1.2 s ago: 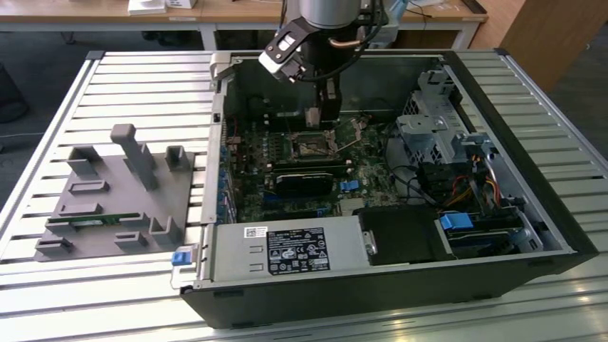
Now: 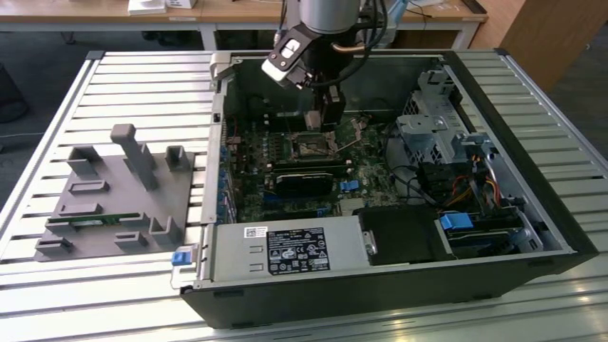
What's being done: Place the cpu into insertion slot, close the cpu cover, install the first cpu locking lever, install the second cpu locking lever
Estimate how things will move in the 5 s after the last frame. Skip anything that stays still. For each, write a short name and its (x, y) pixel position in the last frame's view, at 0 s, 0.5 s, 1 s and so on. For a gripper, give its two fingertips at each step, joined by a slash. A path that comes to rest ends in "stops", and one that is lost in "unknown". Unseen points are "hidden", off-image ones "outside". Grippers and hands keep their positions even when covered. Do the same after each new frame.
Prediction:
square silver CPU: (315, 119) (315, 120) (315, 121) (315, 122) (315, 123) (315, 125) (314, 126) (313, 128) (313, 130) stops
gripper: (325, 138)/(320, 119) (325, 138)/(320, 120) (325, 140)/(320, 121) (325, 140)/(320, 122) (325, 142)/(320, 124) (324, 143)/(319, 125) (324, 145)/(319, 127) (323, 146)/(318, 128) (322, 147)/(318, 129) stops

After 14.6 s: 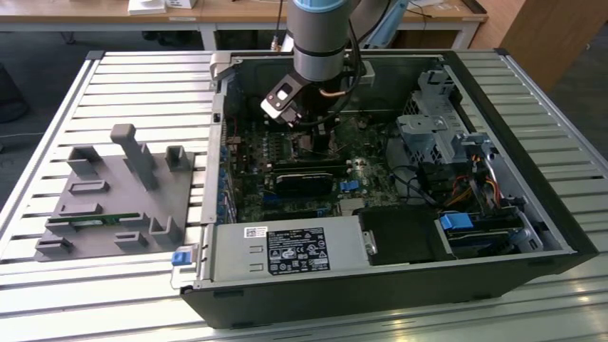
gripper: (316, 161)/(312, 142) (316, 162)/(312, 142) (317, 162)/(313, 143) (317, 162)/(313, 143) (317, 161)/(313, 141) (318, 158)/(314, 139) (318, 156)/(314, 138) (317, 153)/(315, 142) (316, 149)/(315, 146) stops

